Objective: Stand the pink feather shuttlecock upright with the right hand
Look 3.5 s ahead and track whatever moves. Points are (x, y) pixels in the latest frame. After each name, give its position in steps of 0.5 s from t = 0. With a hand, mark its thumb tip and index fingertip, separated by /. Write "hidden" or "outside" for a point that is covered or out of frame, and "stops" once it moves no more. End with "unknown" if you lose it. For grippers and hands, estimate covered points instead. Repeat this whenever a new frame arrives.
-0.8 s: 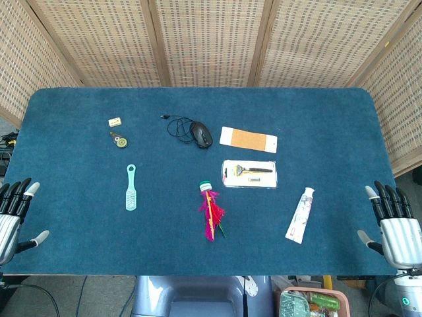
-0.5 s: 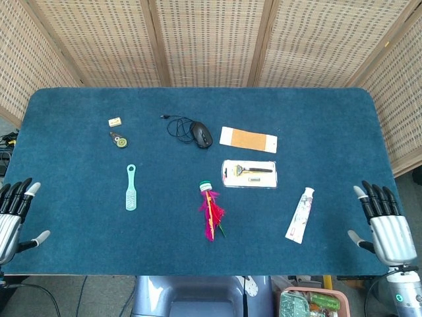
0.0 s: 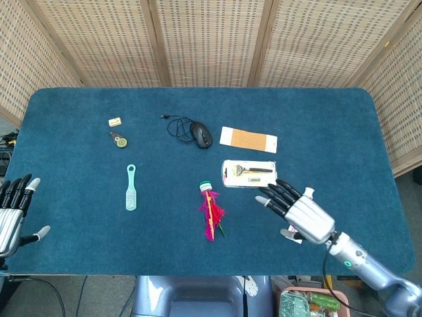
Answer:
right hand: (282, 231)/(256, 197) (238, 226)/(224, 211) (210, 223)/(203, 221) (209, 222)/(204, 221) (209, 219)/(206, 217) (206, 214)/(200, 211) (220, 207)/(216, 202) (220, 213)/(199, 172)

